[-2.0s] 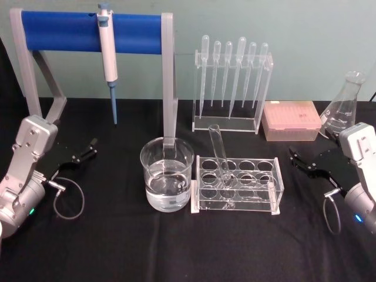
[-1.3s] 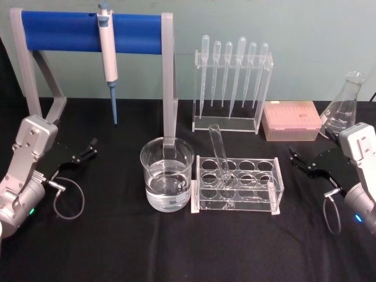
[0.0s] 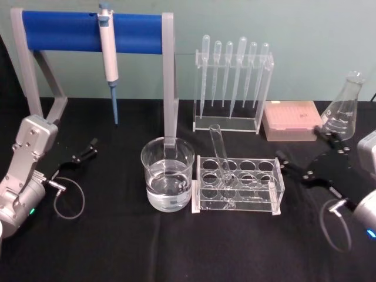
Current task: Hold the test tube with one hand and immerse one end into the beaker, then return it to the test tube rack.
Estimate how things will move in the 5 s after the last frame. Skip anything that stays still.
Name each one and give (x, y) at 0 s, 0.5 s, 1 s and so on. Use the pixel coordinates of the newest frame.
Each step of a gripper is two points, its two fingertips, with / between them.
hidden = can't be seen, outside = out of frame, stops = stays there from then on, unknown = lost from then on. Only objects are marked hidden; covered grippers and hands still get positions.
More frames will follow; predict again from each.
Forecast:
clear glass test tube: (222, 166) (222, 166) (222, 166) (225, 158) (227, 150) (233, 136) (236, 128) stops
robot's right gripper: (278, 157)/(312, 132) (217, 159)/(244, 130) (201, 166)/(224, 138) (204, 155)/(217, 141) (212, 148)/(218, 141) (227, 115)/(234, 109) stops

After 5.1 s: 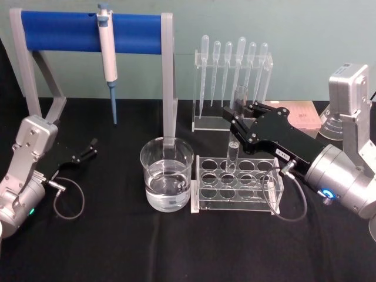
clear glass test tube: (236, 129) (236, 129) (236, 129) (236, 129) (236, 129) (214, 115) (175, 112) (165, 138) (168, 154) stops
robot's right gripper: (227, 114)/(234, 108) (227, 114)/(234, 108) (227, 114)/(234, 108) (227, 114)/(234, 108) (227, 114)/(234, 108) (209, 102)/(217, 96) (159, 92)/(167, 85) (154, 125)/(161, 119) (157, 140)/(164, 134) stops

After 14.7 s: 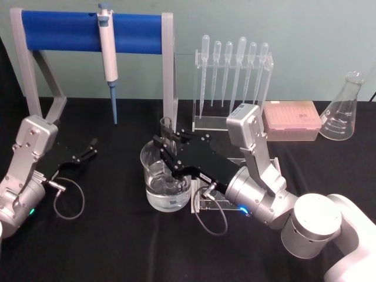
clear glass test tube: (168, 156) (169, 145) (173, 128) (199, 100) (231, 124) (237, 137) (234, 146) (230, 156) (228, 160) (225, 162) (223, 164)
robot's right gripper: (157, 142)/(164, 135) (157, 142)/(164, 135) (159, 108)/(167, 101) (188, 82)/(197, 75) (226, 110)/(234, 104) (228, 122)/(236, 116) (225, 133)/(233, 127) (222, 142)/(230, 136) (214, 146)/(221, 141) (214, 157)/(233, 142) (264, 162)/(300, 143)

